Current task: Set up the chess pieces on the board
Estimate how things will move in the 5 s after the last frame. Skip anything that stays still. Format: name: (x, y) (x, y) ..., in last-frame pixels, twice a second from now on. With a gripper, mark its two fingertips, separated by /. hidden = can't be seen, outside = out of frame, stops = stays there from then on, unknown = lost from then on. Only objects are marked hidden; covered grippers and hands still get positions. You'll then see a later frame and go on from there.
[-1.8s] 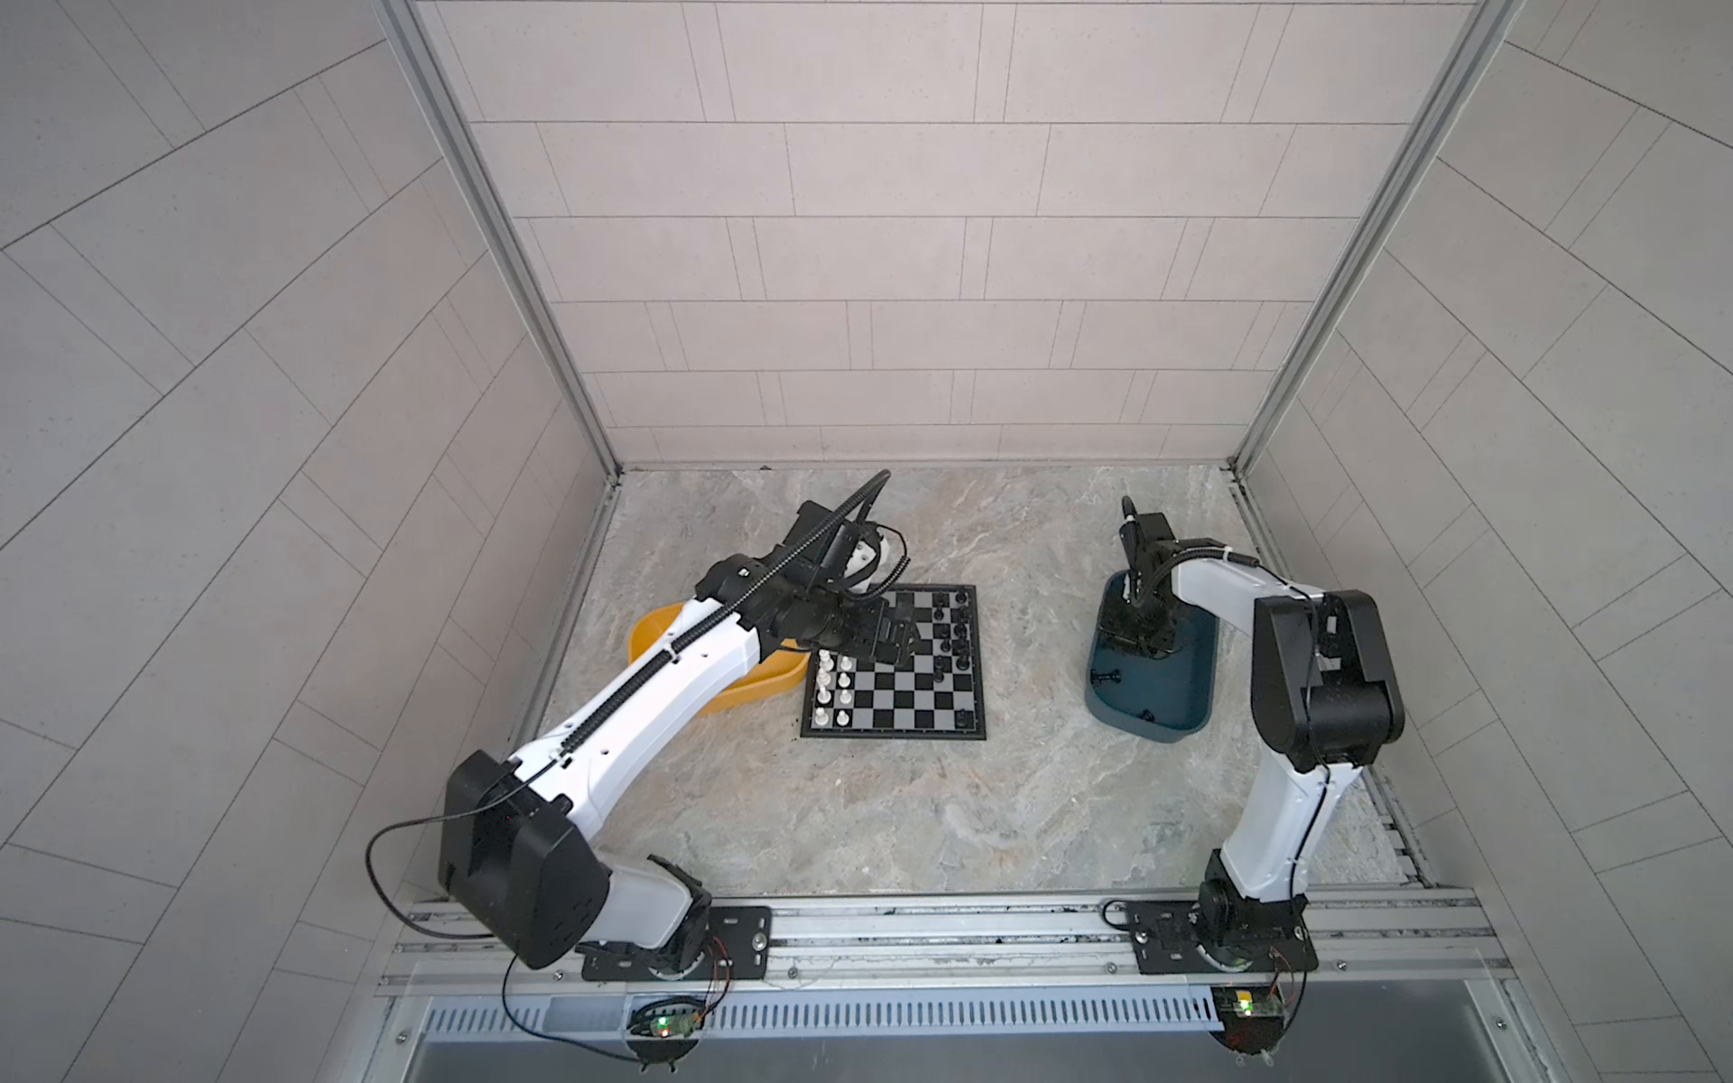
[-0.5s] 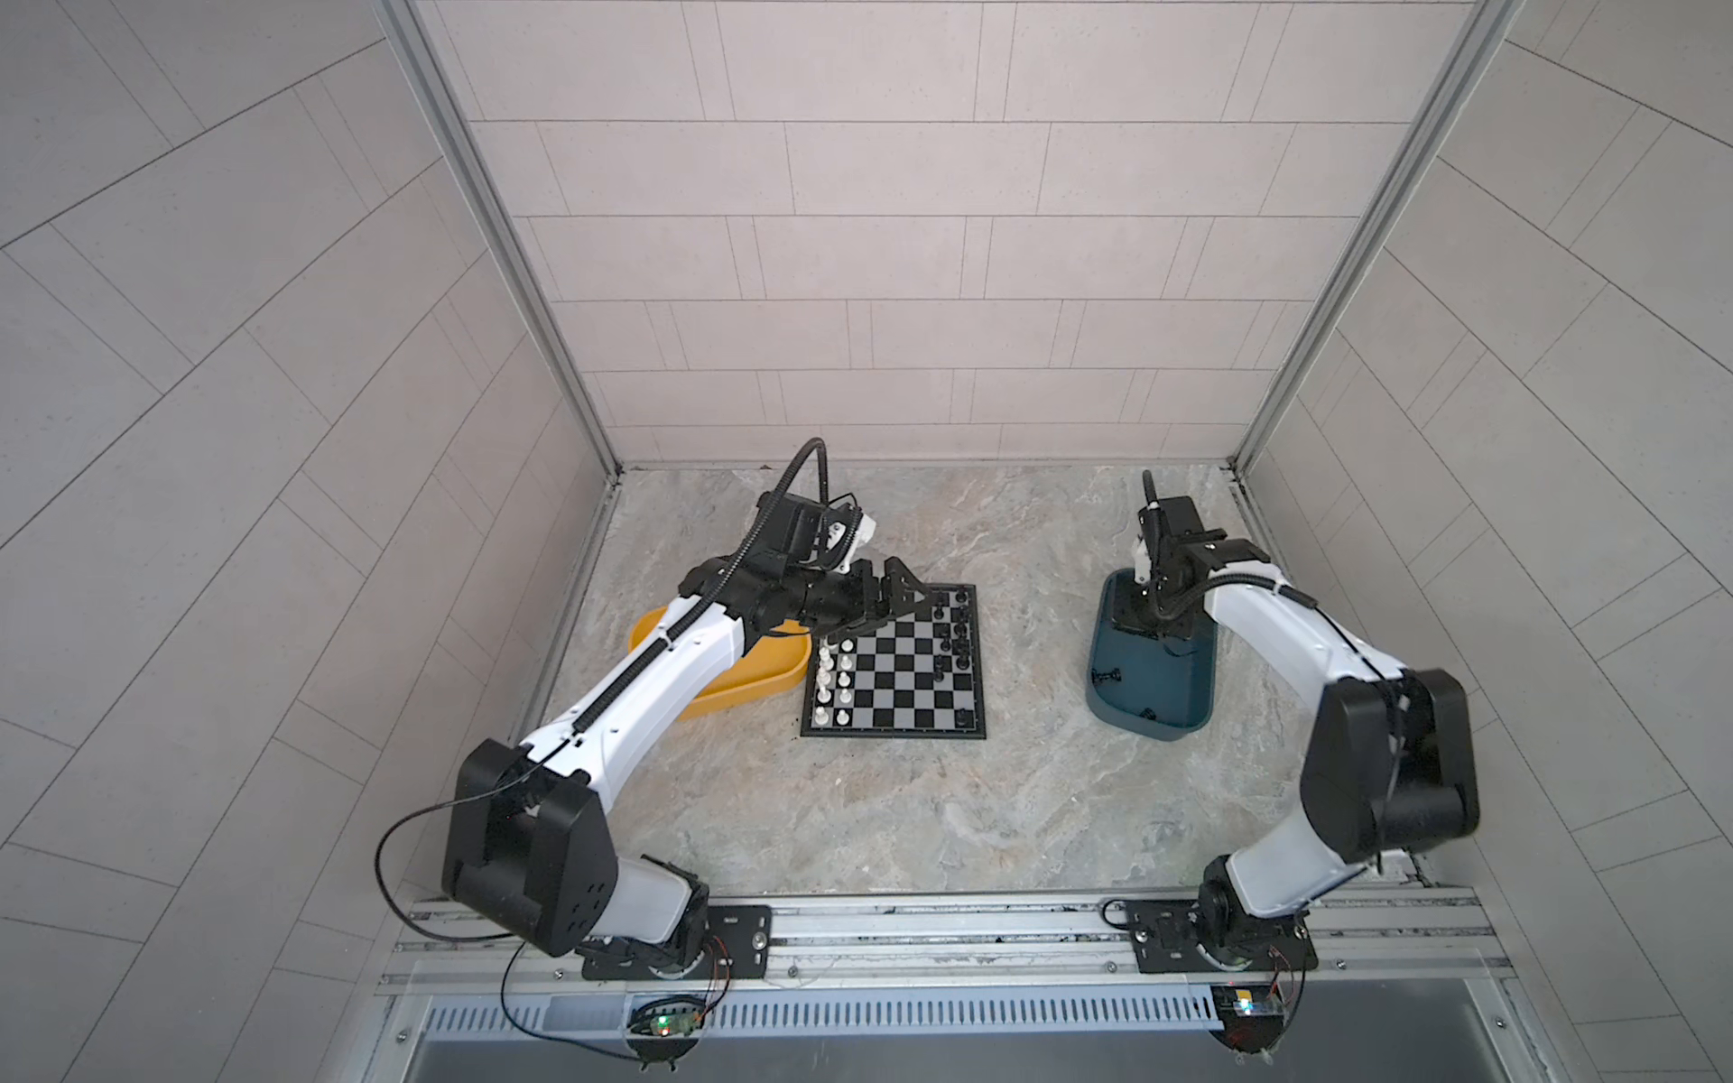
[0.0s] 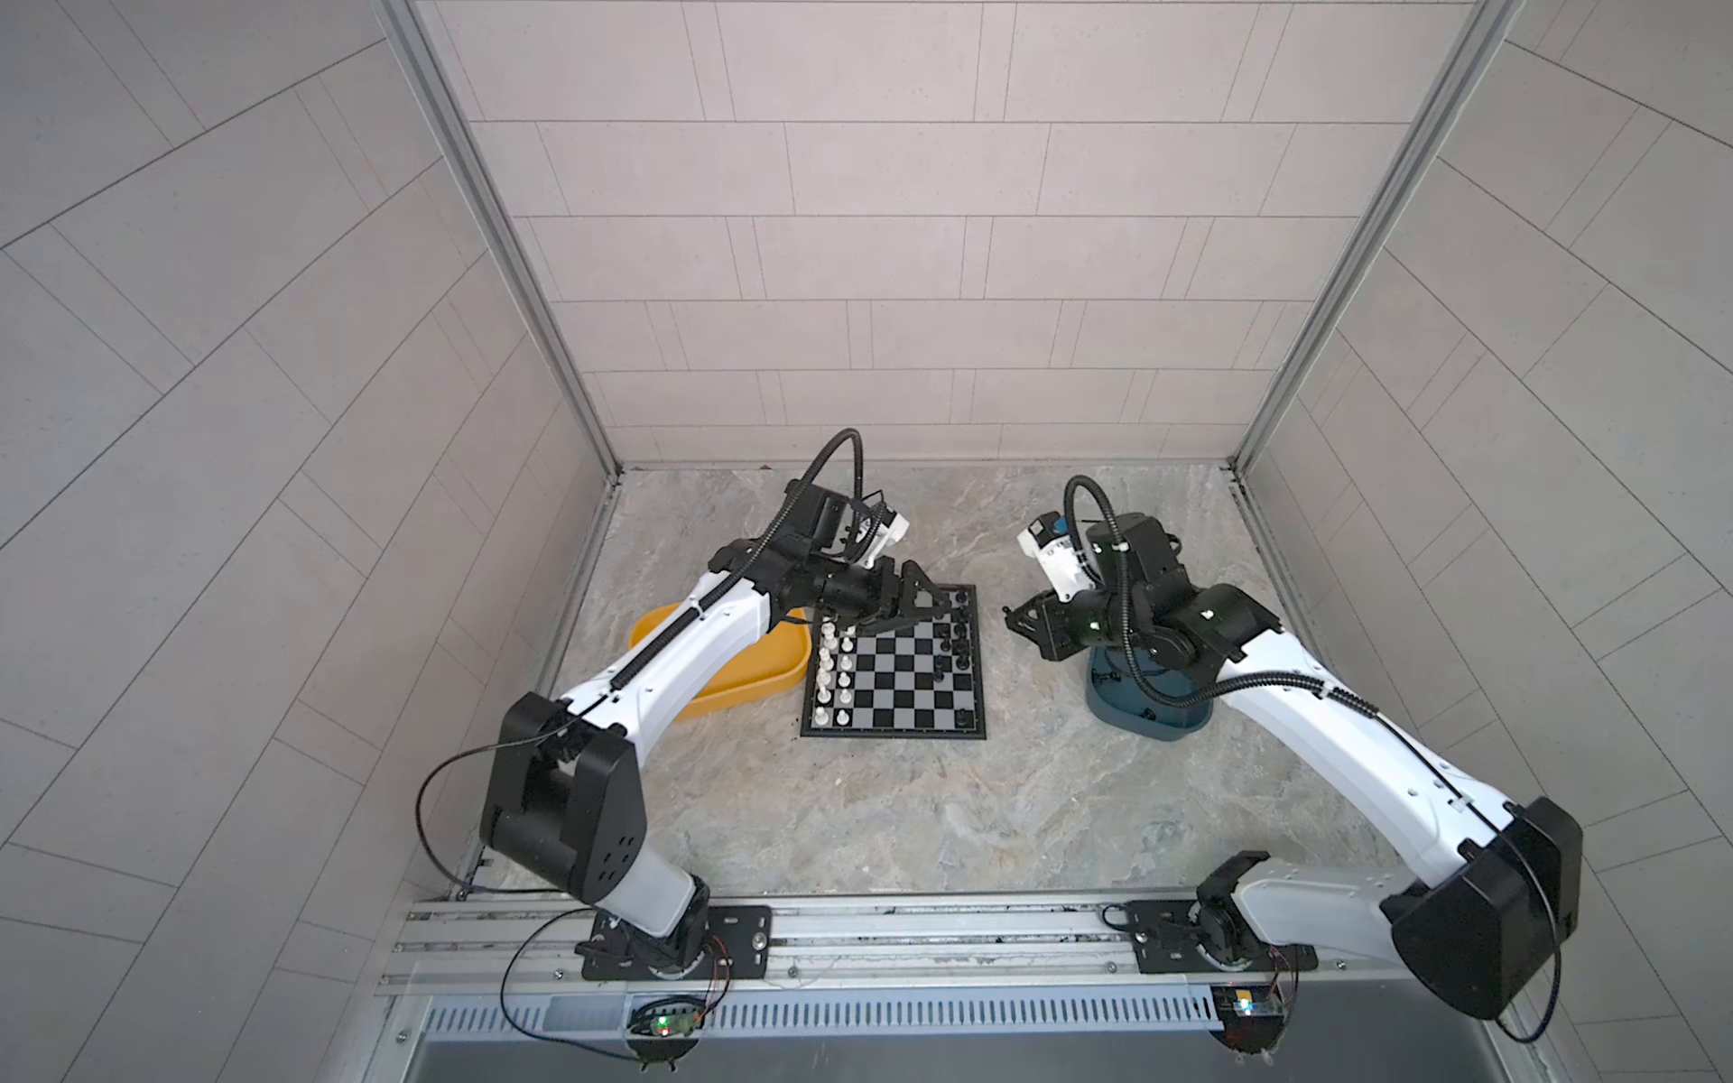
black chess piece: (1007, 612) (972, 634) (972, 634) (973, 635) (974, 636) (972, 636) (972, 636) (973, 636) (968, 643) (942, 671) hidden
left gripper: (942, 617)/(950, 601) (967, 636)/(972, 623) (967, 638)/(974, 624) (967, 640)/(975, 628) (968, 641)/(974, 632) (969, 639)/(972, 634) (969, 639)/(972, 634) (969, 639)/(972, 634) (963, 646)/(967, 640) (935, 681)/(943, 673) (931, 706)/(940, 700)
right gripper: (1007, 612)/(1007, 620) (975, 631)/(975, 639) (975, 631)/(975, 639) (977, 633)/(977, 641) (979, 635)/(979, 644) (978, 634)/(978, 644) (977, 634)/(977, 644) (975, 633)/(976, 644) (999, 620)/(1002, 634) (1086, 586)/(1089, 599) (1085, 623)/(1090, 636)

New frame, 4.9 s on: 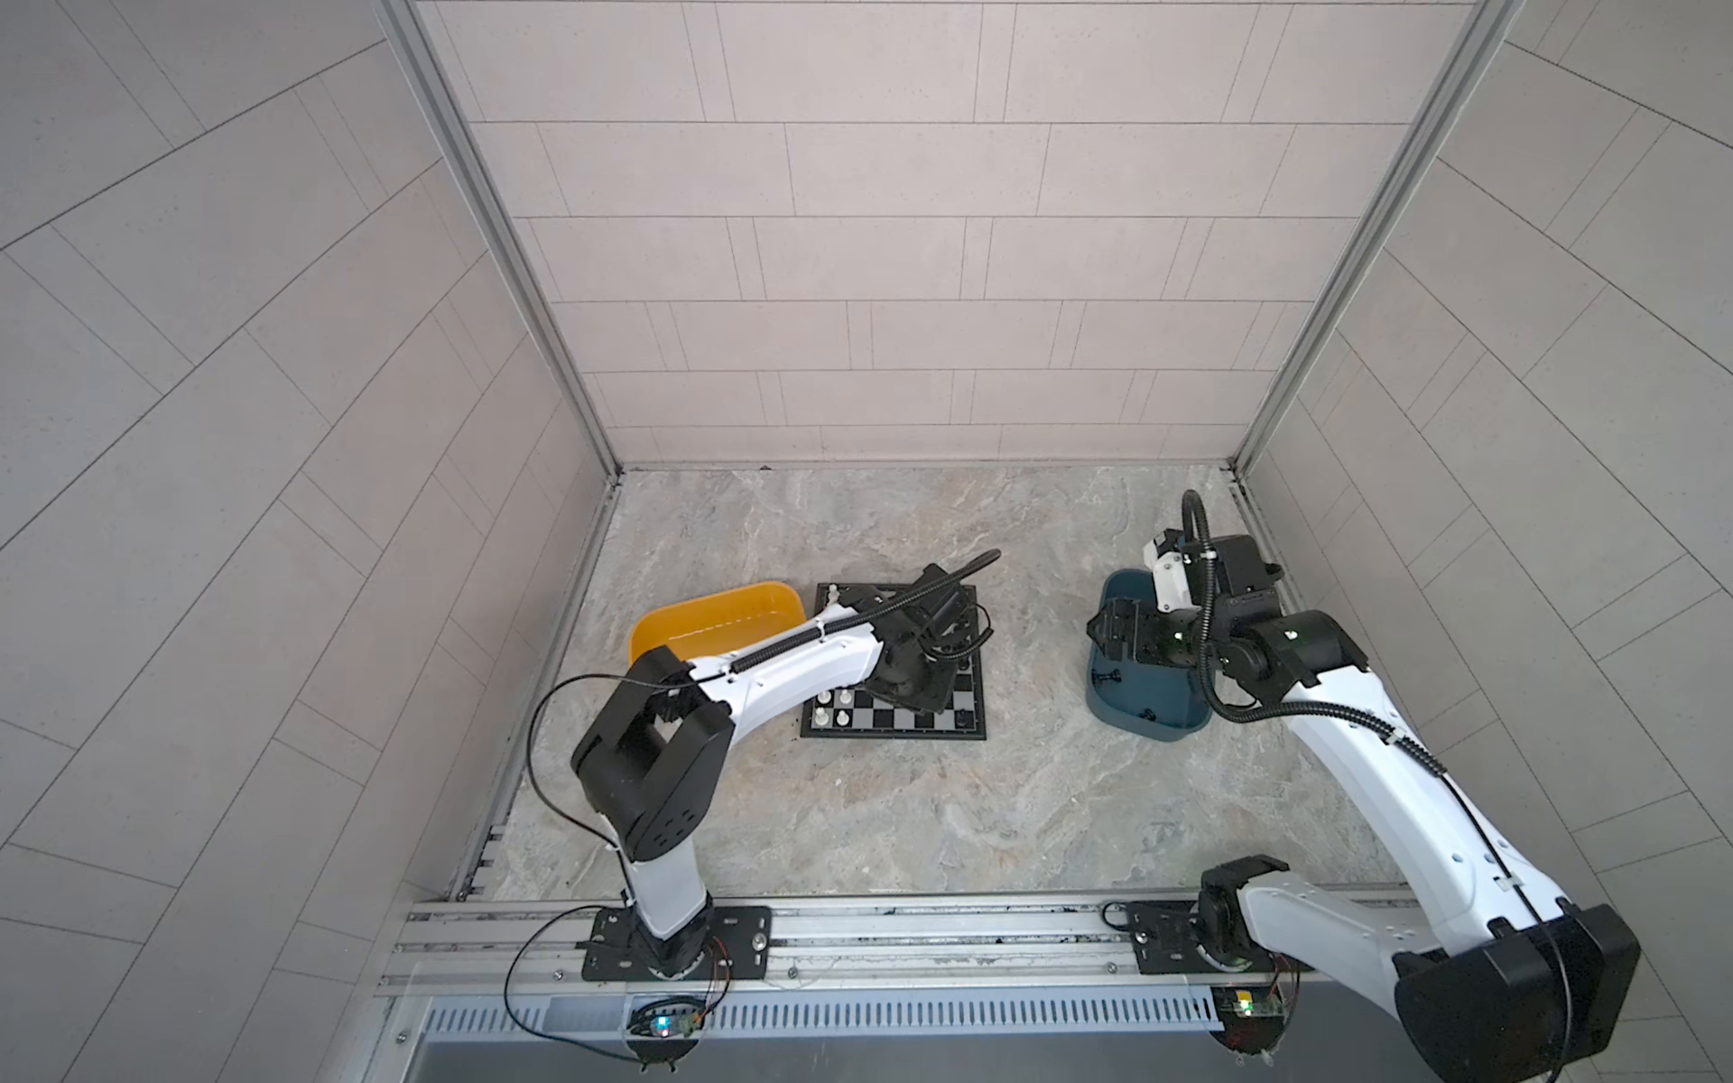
black chess piece: (1108, 677) (1108, 677) (1108, 677) (1108, 677) (1108, 677) (1108, 677) (1125, 675) (1129, 679) hidden (1143, 680) (1145, 666)
left gripper: (929, 707)/(937, 701) (942, 702)/(950, 697) (949, 697)/(959, 692) (946, 680)/(958, 672) (940, 658)/(953, 647) (917, 658)/(931, 645) (904, 651)/(920, 638) stops
right gripper: (1086, 623)/(1091, 636) (1081, 623)/(1087, 636) (1082, 621)/(1088, 634) (1096, 634)/(1102, 648) (1113, 653)/(1121, 669) (1106, 659)/(1121, 673) (1107, 656)/(1125, 670) (1115, 651)/(1131, 664) (1118, 672)/(1136, 683) (1128, 668)/(1144, 678) (1140, 655)/(1148, 663)

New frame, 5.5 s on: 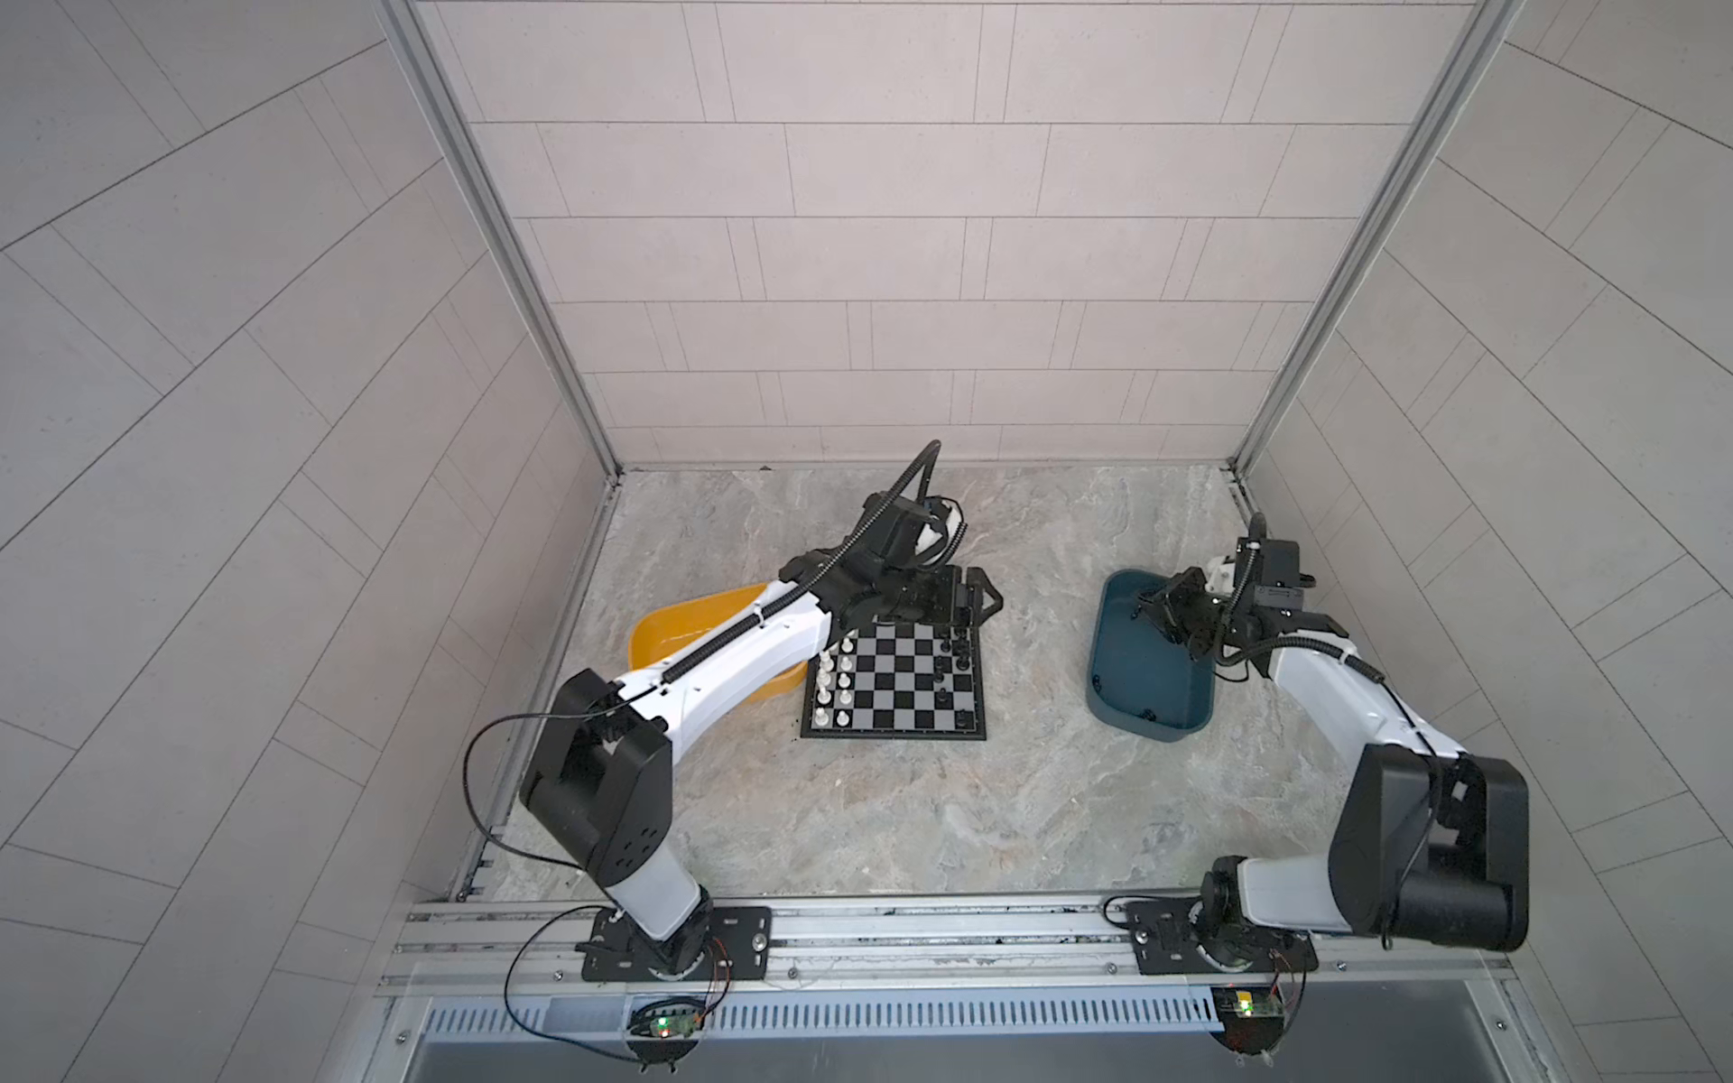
black chess piece: (1137, 615) (1102, 577) (1099, 571) (1099, 569) (1090, 570) (1041, 575) hidden hidden hidden (964, 680) (964, 680)
left gripper: (996, 612)/(1002, 596) (1091, 606)/(1097, 593) (1097, 585)/(1099, 573) (1099, 576)/(1099, 568) (1089, 575)/(1089, 567) (1036, 580)/(1036, 572) (955, 650)/(960, 644) (944, 698)/(952, 692) (963, 685)/(971, 680) stops
right gripper: (1137, 606)/(1143, 615) (1105, 563)/(1105, 574) (1102, 559)/(1102, 571) (1102, 554)/(1102, 569) (1102, 552)/(1103, 568) (1102, 548)/(1110, 567) (1109, 594)/(1118, 611) (1115, 634)/(1123, 650) stops

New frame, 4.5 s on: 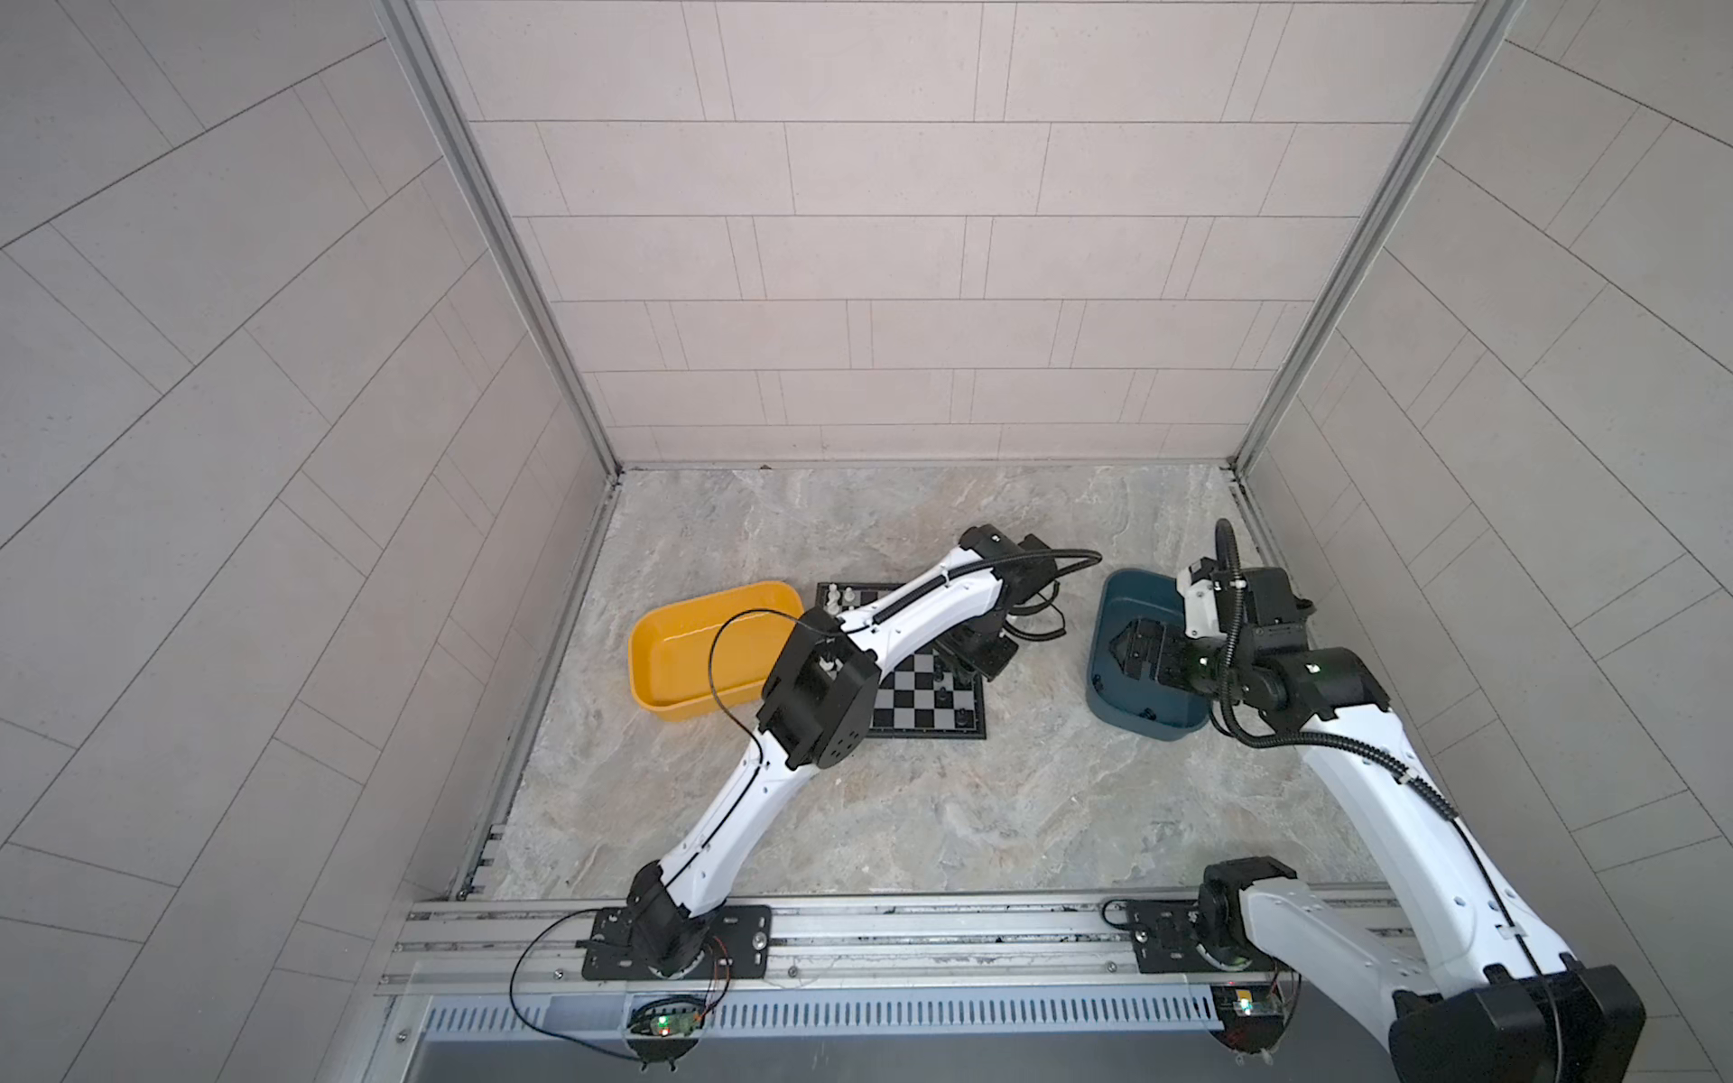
teal plastic bin: (1151, 655) (1151, 655) (1151, 655) (1151, 655) (1168, 659) (1181, 667) (1145, 668) (1108, 658) stops
left gripper: (961, 680)/(969, 674) (961, 680)/(969, 674) (959, 682)/(971, 672) (959, 647)/(974, 636) (934, 667)/(950, 654) (915, 680)/(931, 667) stops
right gripper: (1110, 644)/(1118, 661) (1110, 644)/(1118, 661) (1110, 644)/(1118, 661) (1136, 660)/(1146, 675) (1168, 661)/(1181, 674) (1153, 675)/(1168, 688) (1078, 652)/(1092, 666) (1045, 621)/(1058, 634) (1062, 632)/(1076, 642) (1057, 633)/(1071, 644) (1050, 644)/(1063, 653)

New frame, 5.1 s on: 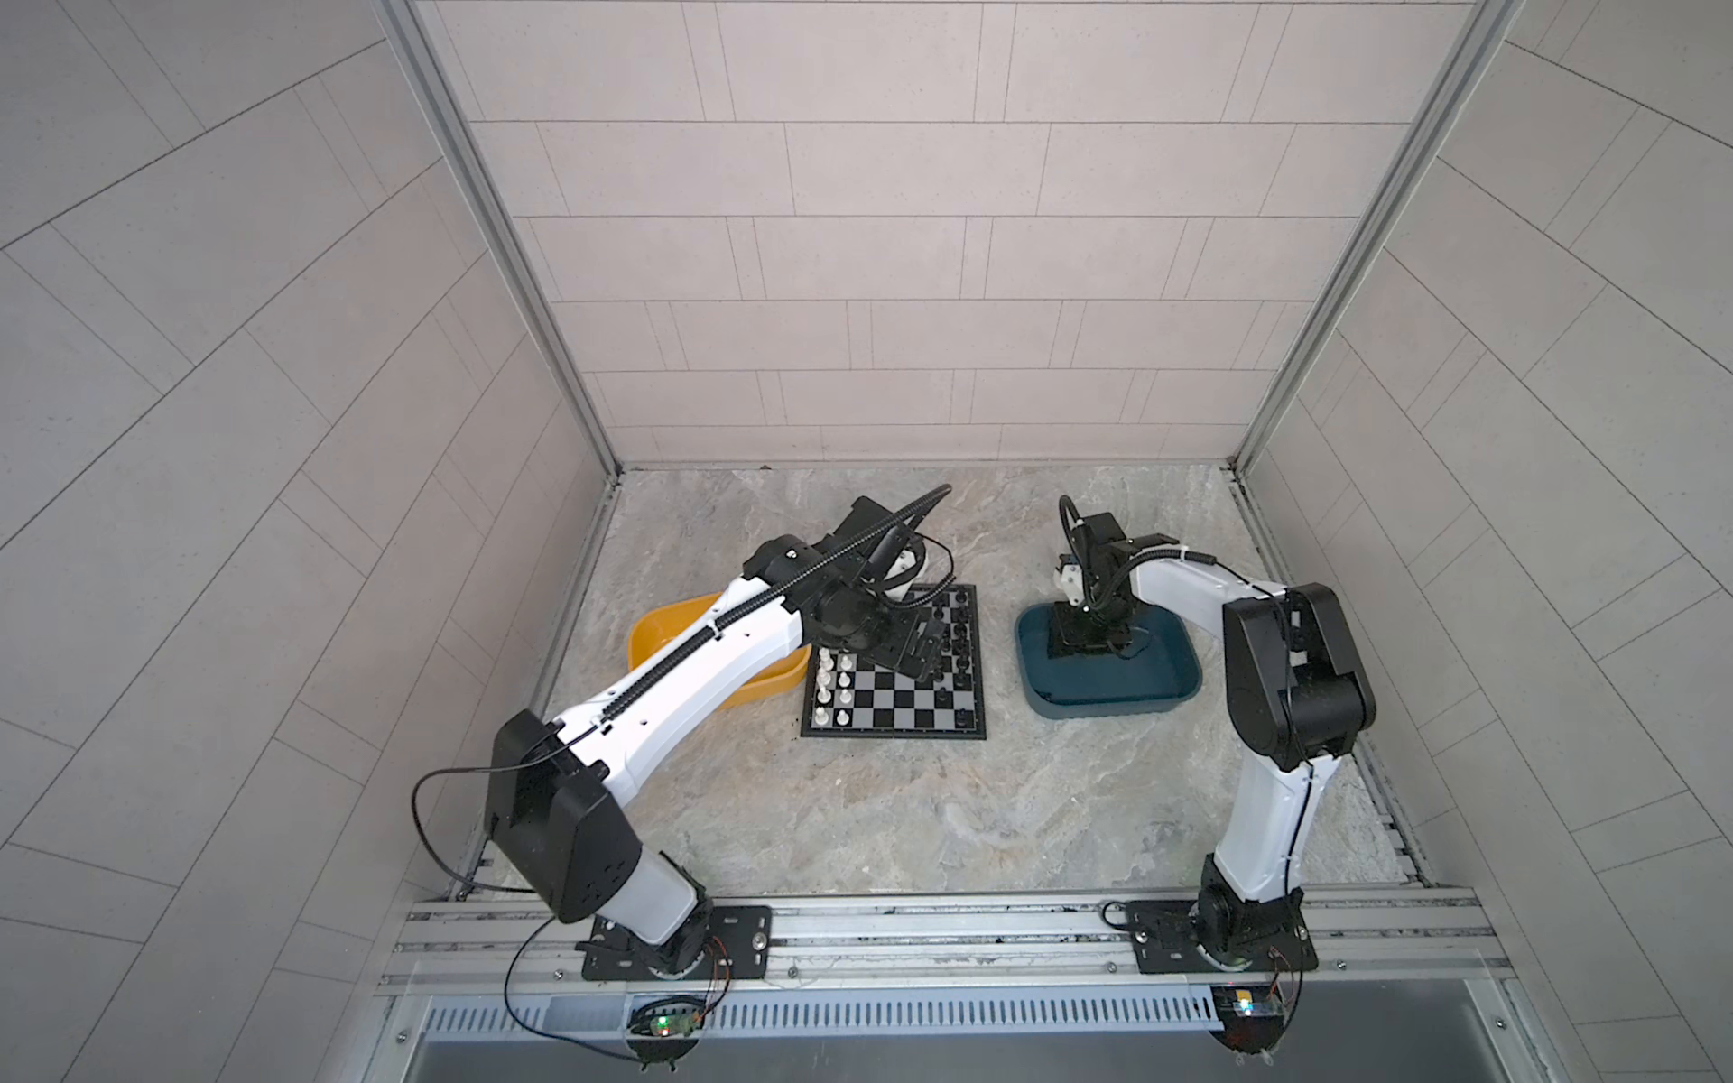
black chess pawn: hidden hidden hidden (1045, 642) (1004, 639) (995, 641) (982, 643) (956, 650) hidden hidden hidden
left gripper: (918, 680)/(934, 666) (907, 671)/(923, 658) (898, 634)/(910, 617) (922, 605)/(929, 589) (959, 611)/(967, 599) (974, 630)/(980, 620) (979, 646)/(985, 638) (946, 667)/(955, 661) (930, 722)/(941, 717) stops
right gripper: (1048, 647)/(1061, 655) (1053, 650)/(1064, 655) (1062, 647)/(1070, 652) (1043, 642)/(1049, 648) (1004, 642)/(1006, 650) (995, 642)/(996, 652) (989, 644)/(991, 655) (1006, 651)/(1015, 668) (1058, 648)/(1077, 677) stops

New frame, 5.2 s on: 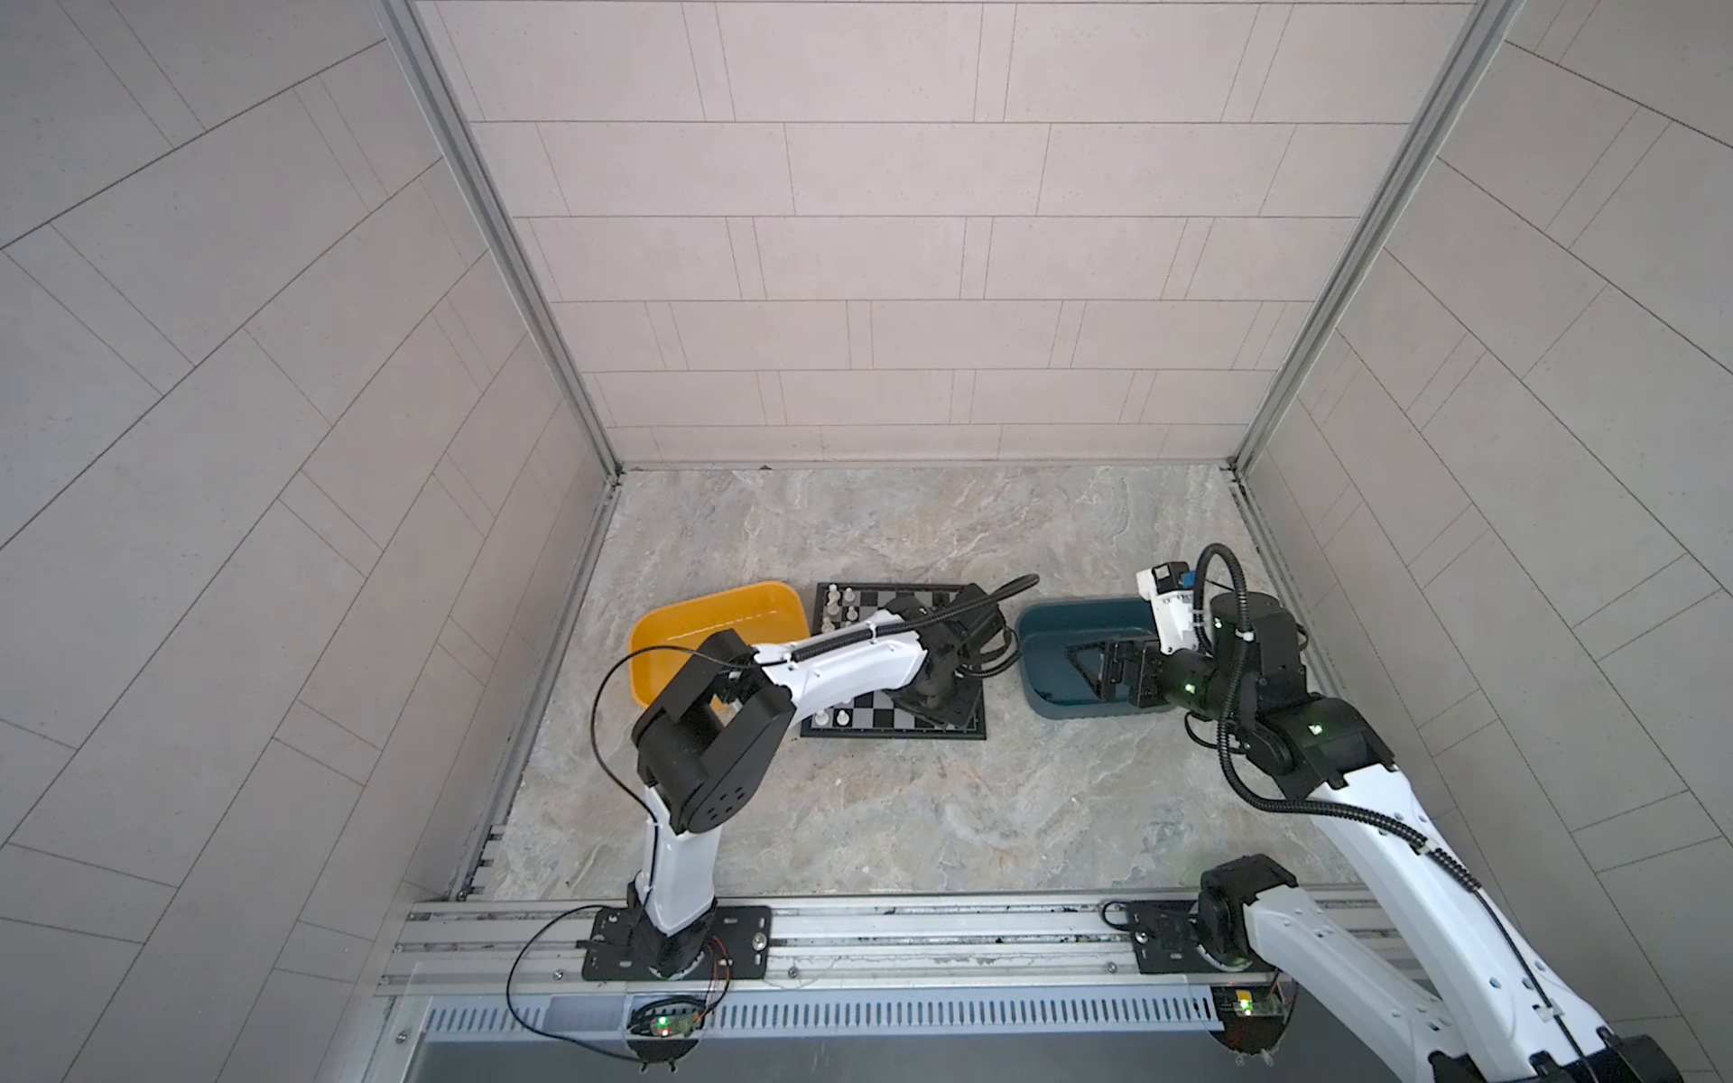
teal plastic bin: (1108, 658) (1108, 658) (1108, 658) (1108, 658) (1112, 658) (1121, 667) (1126, 680) (1159, 669) (1189, 678) (1199, 690) (1143, 709)
left gripper: (937, 720)/(948, 715) (935, 719)/(951, 712) (938, 714)/(957, 706) (929, 690)/(946, 679) (910, 691)/(926, 677) (905, 698)/(921, 685) (910, 693)/(926, 680) (921, 688)/(937, 674) (925, 686)/(941, 673) (927, 683)/(943, 669) (918, 674)/(934, 661)
right gripper: (1070, 650)/(1088, 680) (1073, 648)/(1091, 678) (1079, 648)/(1098, 677) (1124, 643)/(1139, 664) (1153, 663)/(1167, 678) (1122, 691)/(1139, 704) (1103, 652)/(1119, 665) (1145, 628)/(1162, 642) (1148, 654)/(1163, 669) (1139, 675)/(1154, 690) (1094, 677)/(1110, 690)

